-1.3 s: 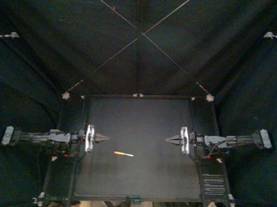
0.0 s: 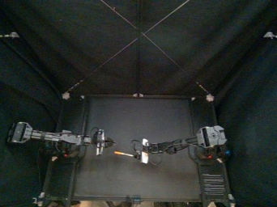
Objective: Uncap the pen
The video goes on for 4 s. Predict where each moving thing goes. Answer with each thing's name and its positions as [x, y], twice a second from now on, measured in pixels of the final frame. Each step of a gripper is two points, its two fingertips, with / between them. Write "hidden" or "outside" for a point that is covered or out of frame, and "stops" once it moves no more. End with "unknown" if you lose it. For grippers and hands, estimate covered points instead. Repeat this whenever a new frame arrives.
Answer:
white pen with orange cap: [124, 154] [124, 154] [124, 155] [125, 154] [126, 143] [123, 142] [122, 141] [122, 140] [122, 139]
robot's left gripper: [115, 142]/[115, 147] [115, 140]/[114, 149] [115, 140]/[114, 149] [115, 139]/[115, 147] [116, 137]/[116, 146] [116, 136]/[116, 146] [117, 134]/[117, 144] [117, 134]/[118, 143] [117, 136]/[117, 141]
robot's right gripper: [136, 162]/[137, 152] [131, 163]/[132, 154] [132, 161]/[132, 156] [134, 158]/[134, 154] [134, 148]/[134, 144] [133, 147]/[133, 142] [132, 146]/[132, 141] stops

